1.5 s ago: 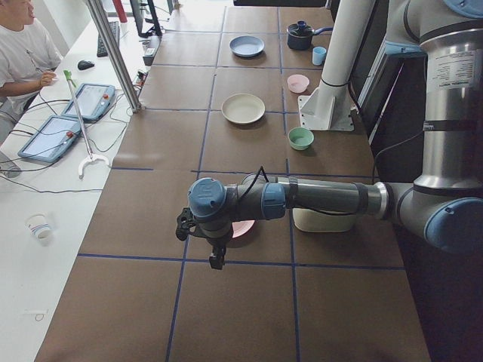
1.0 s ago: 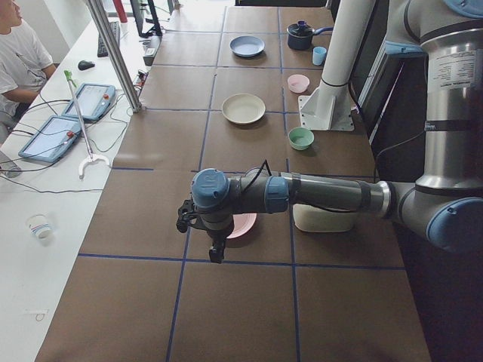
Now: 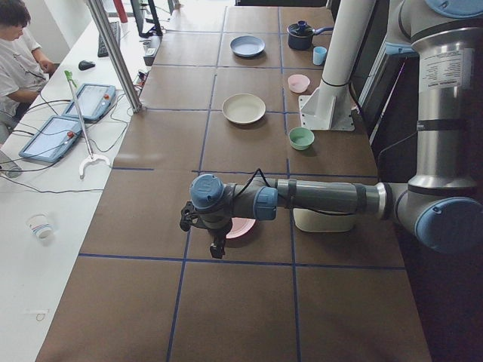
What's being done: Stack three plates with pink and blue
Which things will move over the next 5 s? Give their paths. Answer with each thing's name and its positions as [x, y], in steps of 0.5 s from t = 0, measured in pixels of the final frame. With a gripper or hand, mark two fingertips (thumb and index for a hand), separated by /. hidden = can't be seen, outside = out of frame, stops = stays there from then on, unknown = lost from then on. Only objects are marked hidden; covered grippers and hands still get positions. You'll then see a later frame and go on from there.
pink plate: [229, 219] [229, 213] [229, 207] [226, 201] [224, 171] [224, 136] [231, 126] [238, 116] [244, 107] stops
human hand on the right: [47, 69]/[52, 72] [47, 64]/[52, 68] [47, 59]/[52, 63] [47, 58]/[52, 61] [46, 54]/[52, 58] [46, 51]/[51, 54] [46, 51]/[52, 55] stops
robot's left gripper: [223, 253]/[229, 228] [225, 249]/[227, 226] [221, 250]/[223, 230] [222, 238]/[223, 232] [217, 196]/[217, 195] [223, 137]/[223, 136] [238, 120]/[238, 120] [233, 124]/[235, 113] [225, 125]/[227, 108] stops
robot's right gripper: [239, 5]/outside [237, 8]/[234, 2] [237, 10]/[234, 4] [238, 12]/[234, 7] [237, 13]/[234, 8] [237, 13]/[234, 9] [238, 14]/[234, 10] [237, 15]/[234, 11] [242, 18]/[239, 14] [242, 27]/[240, 23] [244, 37]/[243, 33]

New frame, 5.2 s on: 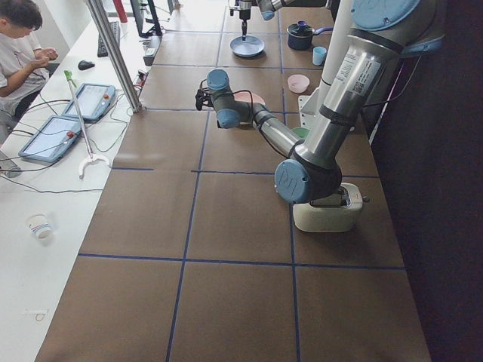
blue plate: [247, 46] [246, 52] [246, 71] [246, 91] [246, 105] stops
human hand on the left: [45, 57]/[50, 61] [42, 56]/[47, 59] [42, 53]/[48, 55] [43, 50]/[48, 52] [43, 48]/[49, 50] [42, 49]/[48, 51] [43, 51]/[49, 54] [44, 53]/[50, 56] [46, 56]/[52, 60] [47, 59]/[54, 64] [48, 60]/[55, 66]
human hand on the right: [48, 54]/[56, 56] [46, 52]/[53, 55] [46, 50]/[52, 53] [45, 48]/[51, 50] [44, 46]/[50, 49] [42, 47]/[48, 49] [42, 48]/[48, 51] [43, 49]/[49, 54] [46, 54]/[52, 58] [48, 59]/[55, 63] [50, 62]/[57, 66]
robot's left gripper: [223, 126]/[225, 108] [223, 125]/[225, 107] [223, 123]/[225, 106] [222, 123]/[224, 105] [221, 123]/[223, 105] [218, 131]/[219, 113] [204, 167]/[208, 148] [189, 217]/[200, 195] [205, 253]/[215, 227] [217, 259]/[220, 231] [219, 260]/[221, 232]
robot's right gripper: [244, 39]/[244, 36] [244, 41]/[244, 41] [241, 50]/[241, 50] [242, 75]/[242, 75] [248, 93]/[248, 92] [237, 76]/[239, 72] [229, 38]/[230, 35] [233, 9]/[231, 3] [240, 1]/outside stops

